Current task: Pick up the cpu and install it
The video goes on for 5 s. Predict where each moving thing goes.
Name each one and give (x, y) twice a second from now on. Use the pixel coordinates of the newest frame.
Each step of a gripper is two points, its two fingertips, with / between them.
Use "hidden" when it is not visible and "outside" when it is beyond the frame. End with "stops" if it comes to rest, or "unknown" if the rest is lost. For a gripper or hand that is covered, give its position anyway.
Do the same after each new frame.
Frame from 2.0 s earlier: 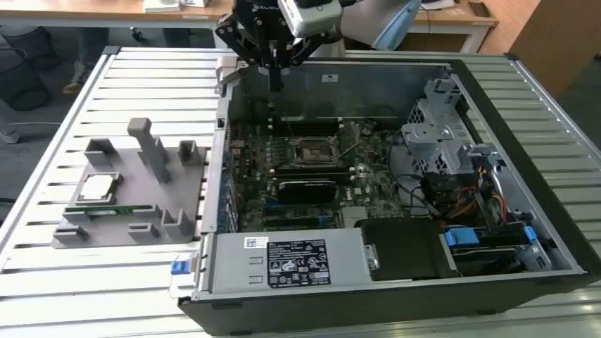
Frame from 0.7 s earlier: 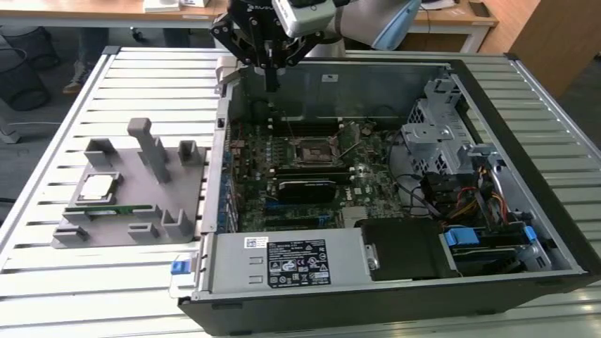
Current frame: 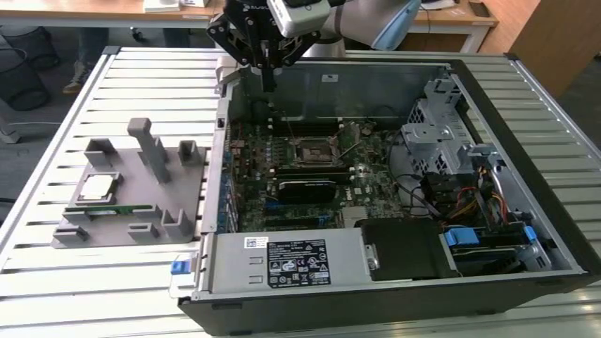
gripper: (270, 91)/(269, 91) (269, 91)/(268, 91) (268, 91)/(267, 91) (265, 91)/(264, 91) (263, 91)/(263, 91) (261, 91)/(260, 91) (259, 91)/(258, 91) (256, 91)/(255, 91) (253, 91)/(252, 91) (250, 92)/(249, 91) (247, 92)/(246, 92)

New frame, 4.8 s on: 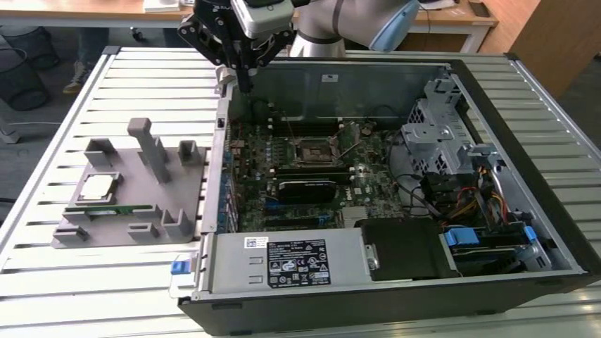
gripper: (248, 92)/(247, 92) (245, 92)/(244, 92) (241, 92)/(240, 92) (238, 92)/(237, 92) (234, 92)/(233, 92) (231, 92)/(230, 92) (228, 92)/(227, 92) (225, 92)/(224, 92) (221, 92)/(220, 92) (216, 92)/(215, 92) (209, 92)/(208, 92)

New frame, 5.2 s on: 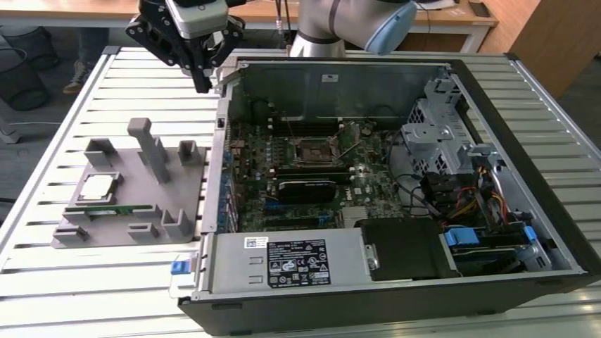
gripper: (207, 92)/(206, 92) (202, 92)/(201, 92) (196, 92)/(195, 92) (191, 92)/(190, 92) (186, 92)/(185, 92) (175, 92)/(174, 92) (158, 93)/(157, 93) (144, 96)/(143, 96) (133, 98)/(132, 98) (118, 99)/(117, 99) (101, 101)/(100, 101)

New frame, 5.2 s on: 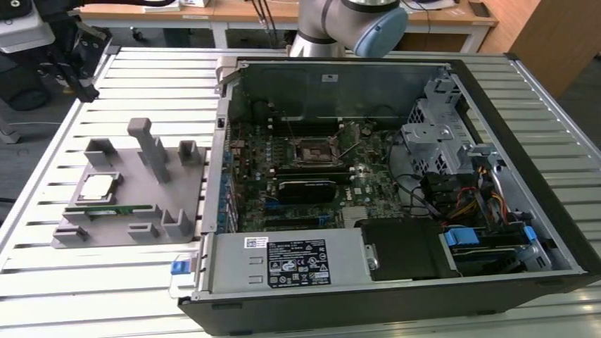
gripper: (94, 101)/(93, 101) (76, 102)/(75, 102) (63, 103)/(62, 103) (54, 104)/(53, 104) (47, 105)/(46, 105) (46, 107)/(45, 107) (46, 112)/(45, 112) (49, 118)/(48, 118) (51, 125)/(50, 125) (58, 131)/(47, 131) (68, 136)/(43, 136)

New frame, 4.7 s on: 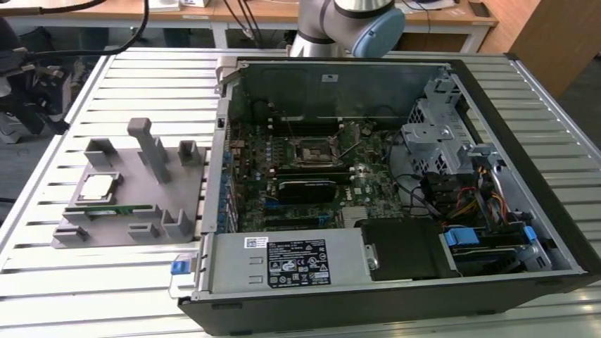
gripper: (62, 133)/(46, 133) (72, 137)/(40, 137) (79, 141)/(38, 141) (82, 145)/(42, 145) (85, 149)/(45, 149) (88, 154)/(49, 154) (89, 160)/(51, 160) (92, 164)/(54, 163) (95, 167)/(57, 167) (97, 171)/(60, 171) (100, 173)/(64, 173)

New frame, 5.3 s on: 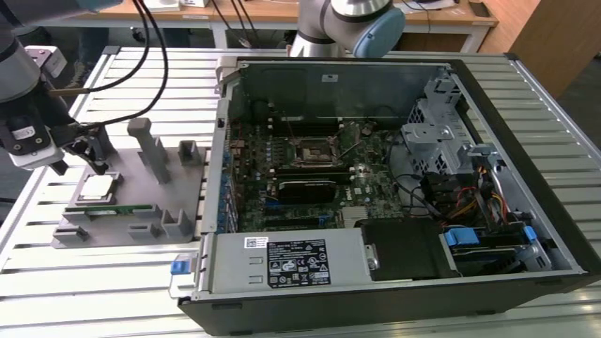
gripper: (102, 174)/(66, 174) (105, 177)/(69, 177) (107, 181)/(72, 181) (109, 183)/(74, 183) (110, 185)/(76, 185) (111, 186)/(77, 186) (112, 187)/(79, 187) (114, 189)/(80, 189) stops

